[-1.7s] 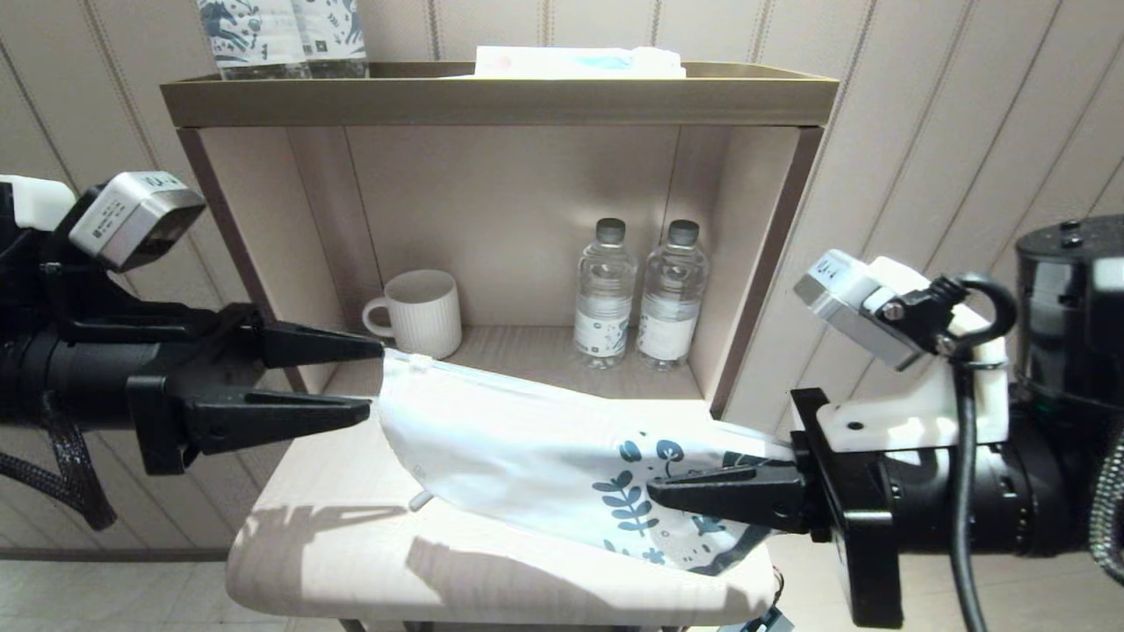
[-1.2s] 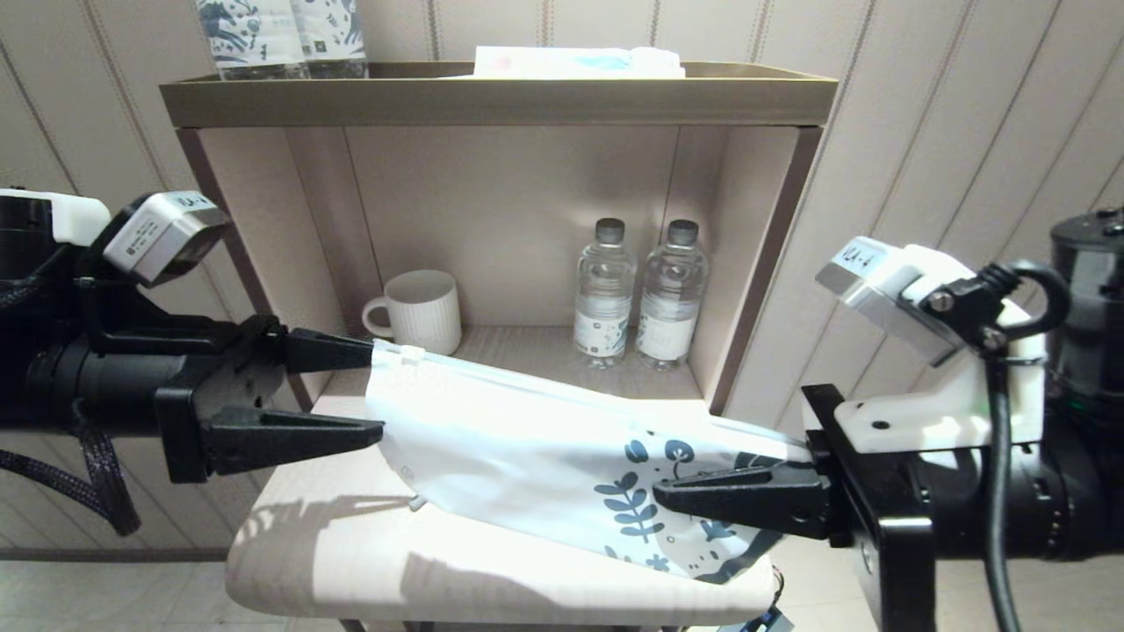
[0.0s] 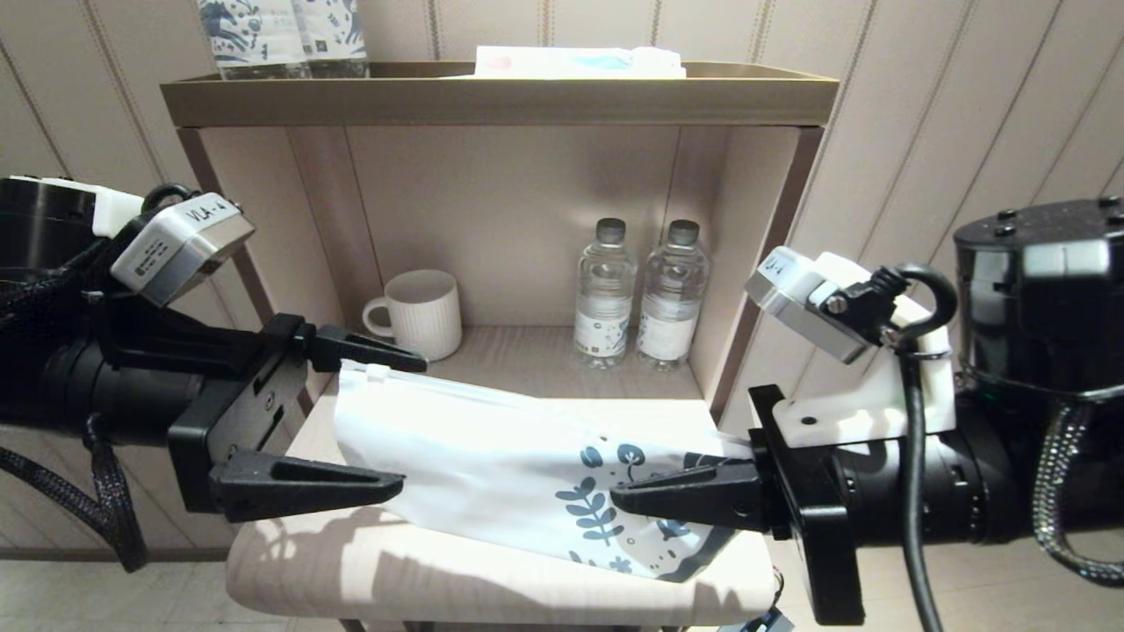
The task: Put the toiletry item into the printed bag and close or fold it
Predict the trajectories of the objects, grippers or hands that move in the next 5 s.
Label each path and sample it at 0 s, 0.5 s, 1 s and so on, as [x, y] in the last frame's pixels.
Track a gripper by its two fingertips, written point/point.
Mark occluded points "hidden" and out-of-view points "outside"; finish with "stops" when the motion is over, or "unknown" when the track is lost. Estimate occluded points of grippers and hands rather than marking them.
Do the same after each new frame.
robot's left gripper: [423, 361]/[398, 476] [413, 383]/[389, 513] [436, 392]/[411, 527] [435, 424]/[425, 477] [429, 457]/[429, 460] [413, 441]/[412, 444] [411, 409]/[403, 466] [417, 402]/[403, 496] [414, 396]/[397, 504] [413, 387]/[398, 501] [412, 385]/[401, 500]

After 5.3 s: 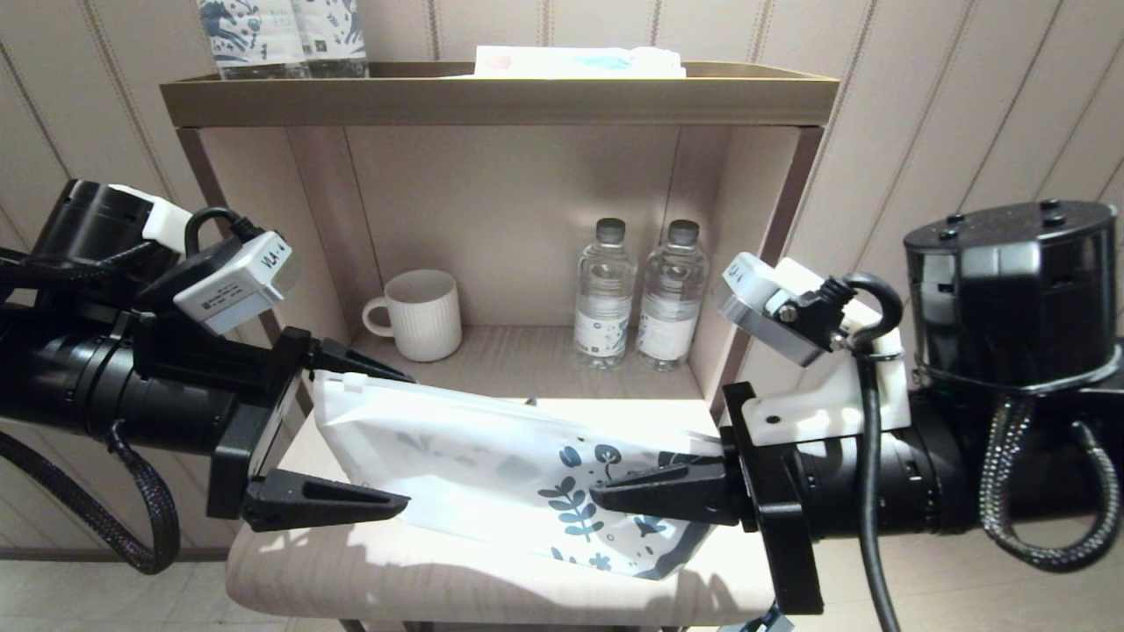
white leaf-printed zip bag: [518, 474] [519, 474] [513, 473] [493, 470] [490, 468] [490, 468] [487, 467] [477, 462] [470, 459] stops
robot's left gripper: [412, 382]/[401, 498] [409, 414]/[404, 467] [406, 443]/[406, 446] [412, 445]/[411, 448] [423, 460]/[423, 462] [403, 455]/[403, 457] [403, 461]/[403, 463] [411, 465]/[411, 467] [408, 468]/[408, 471] [416, 471]/[416, 473] [420, 474]/[419, 477]
robot's right gripper: [594, 493]/[595, 488] [594, 490]/[595, 486] [591, 494]/[592, 489] [545, 487]/[547, 483] [512, 493]/[514, 489] [574, 483]/[576, 479] [558, 476]/[559, 472] [531, 478]/[533, 474] [552, 474]/[554, 471] [540, 457]/[542, 453] [531, 456]/[533, 452]

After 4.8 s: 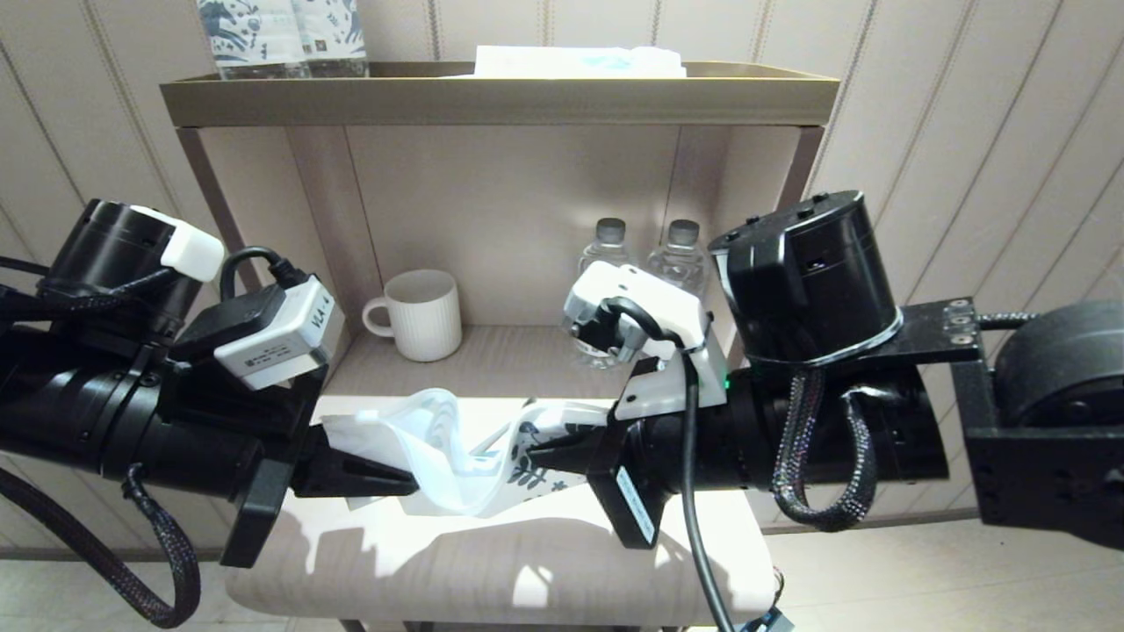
white leaf-printed zip bag: [458, 455] [468, 459] [478, 463] [475, 462] [419, 439] [363, 415] [316, 390] [286, 379] [270, 377] [270, 385] [273, 402]
robot's left gripper: [420, 474]/[419, 477] [418, 477]/[418, 480] [418, 476]/[418, 479] [415, 479]/[415, 481] [382, 452]/[382, 454] [287, 431]/[287, 433] [245, 418]/[246, 419] [208, 410]/[209, 411] [202, 416]/[203, 417] [208, 427]/[209, 429] [211, 437]/[211, 438]
robot's right gripper: [530, 454]/[532, 451] [538, 456]/[540, 452] [540, 485]/[553, 459] [555, 515]/[592, 429] [609, 552]/[648, 435] [619, 519]/[676, 416] [530, 480]/[619, 411] [478, 471]/[581, 430] [461, 446]/[553, 417] [466, 438]/[553, 414] [510, 452]/[597, 424]

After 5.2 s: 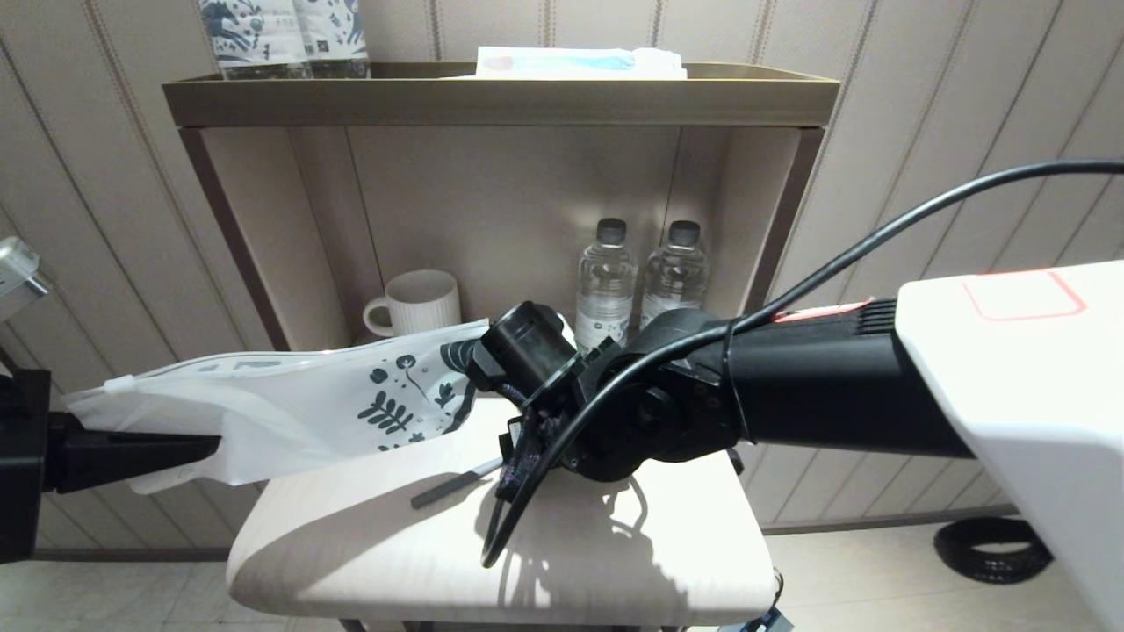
white leaf-printed zip bag: [274, 407] [283, 417] [287, 434] [294, 445] [300, 442] [272, 428] [243, 413] [221, 392] [205, 362] [197, 348] [198, 353]
robot's left gripper: [212, 438]/[213, 439] [216, 446]/[216, 447] [220, 453]/[221, 454] [223, 461]/[223, 463] [227, 460]/[227, 461] [208, 468]/[209, 470] [152, 425]/[153, 426] [116, 395]/[117, 396] [100, 386]/[102, 386] [106, 389]/[107, 390] [112, 397]/[113, 398]
robot's right gripper: [521, 454]/[608, 426] [501, 430]/[594, 412] [494, 447]/[603, 438] [477, 491]/[596, 490] [493, 469]/[597, 477] [499, 474]/[601, 482] [499, 474]/[600, 482] [494, 473]/[596, 482] [510, 475]/[577, 482] [546, 475]/[549, 475] [551, 462]/[555, 462]

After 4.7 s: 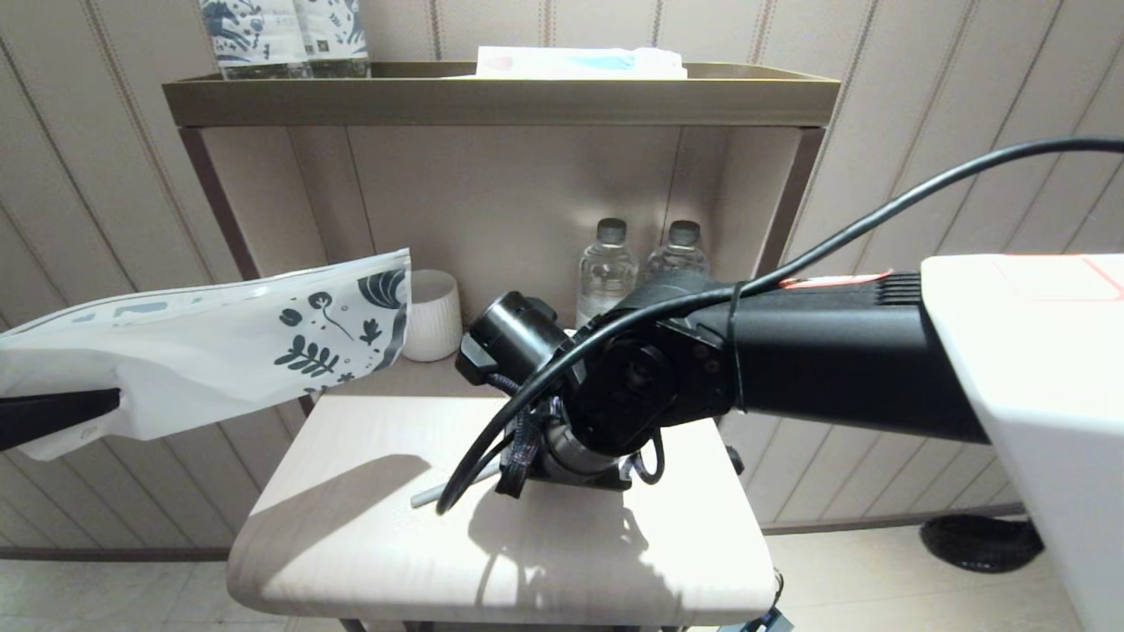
white leaf-printed zip bag: [197, 351] [200, 354] [203, 359] [205, 361] [208, 364] [212, 371] [216, 380] [220, 390] [223, 400] stops
robot's left gripper: [109, 393]/[110, 394] [112, 397]/[113, 397] [115, 401]/[116, 402] [124, 404]/[125, 405] [123, 406]/[124, 406] [130, 415]/[131, 416] [133, 425]/[134, 426] [137, 434]/[138, 435] [145, 449]/[146, 449] [145, 456]/[146, 457] [147, 466]/[148, 467]
robot's right gripper: [549, 468]/[553, 468] [529, 471]/[543, 472] [531, 471]/[535, 471] [536, 468]/[539, 469] [537, 471]/[551, 472] [516, 468]/[585, 471] [495, 460]/[582, 467] [486, 425]/[572, 437] [468, 412]/[553, 424] [497, 426]/[586, 430] [478, 456]/[571, 453]

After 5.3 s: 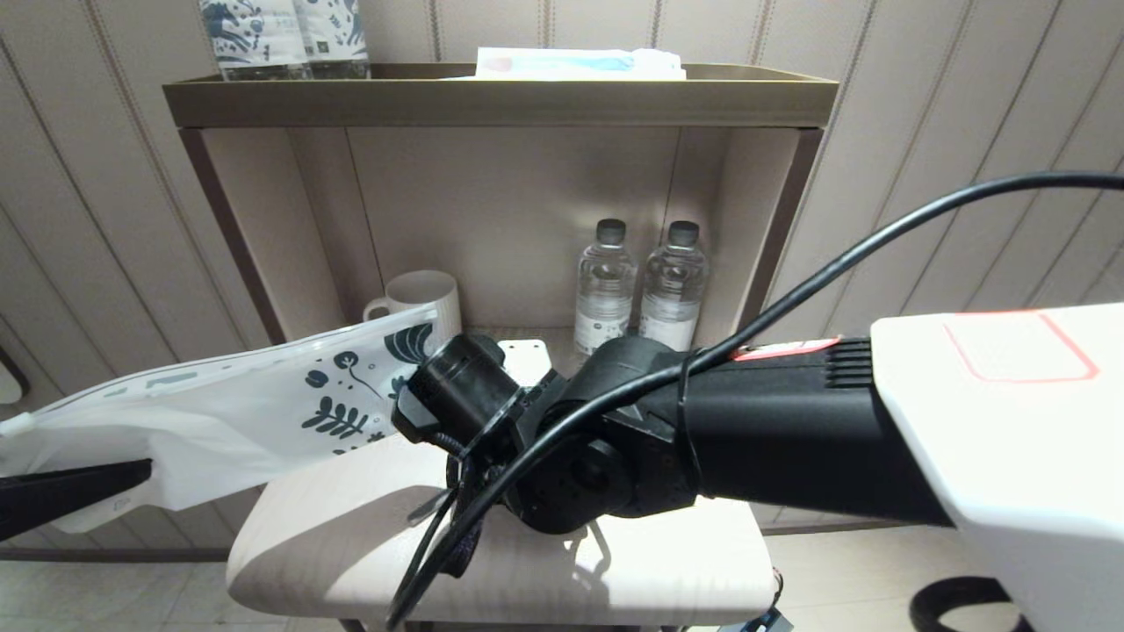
white leaf-printed zip bag: [221, 409] [223, 406] [225, 407] [225, 411] [227, 421] [229, 433] [229, 438] stops
grey toothbrush: [472, 474] [481, 503] [497, 511] hidden [502, 506] [502, 506] hidden hidden hidden [518, 506] [537, 499]
robot's left gripper: [142, 462]/[143, 463] [146, 458]/[147, 459] [148, 461]/[149, 462] [149, 463]/[150, 463] [155, 472]/[156, 473] [164, 491]/[165, 491] [159, 493]/[160, 494] stops
robot's right gripper: [462, 481]/[560, 474] [490, 517]/[591, 504] [510, 500]/[610, 492] [490, 484]/[589, 481] [478, 461]/[569, 461] [493, 451]/[577, 452] [517, 488]/[610, 485] [493, 517]/[594, 509] [486, 519]/[585, 513] [514, 516]/[559, 514] [544, 501]/[550, 501]

